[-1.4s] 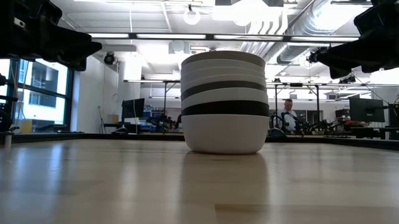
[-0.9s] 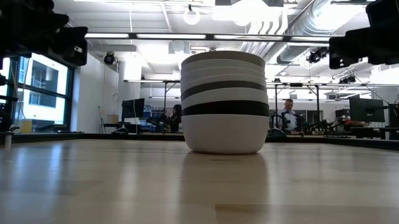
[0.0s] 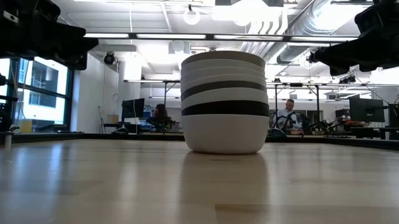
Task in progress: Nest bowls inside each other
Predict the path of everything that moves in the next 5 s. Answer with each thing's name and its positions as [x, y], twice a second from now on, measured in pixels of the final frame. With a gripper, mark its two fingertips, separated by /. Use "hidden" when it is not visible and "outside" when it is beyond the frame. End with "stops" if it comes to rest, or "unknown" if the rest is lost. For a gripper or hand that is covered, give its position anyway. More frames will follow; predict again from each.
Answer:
robot's left gripper: [96, 42]/[85, 34] [100, 46]/[90, 39] [100, 46]/[90, 39] [99, 45]/[89, 38] [95, 39]/[83, 33] [89, 31]/[74, 24] [102, 54]/[93, 48] stops

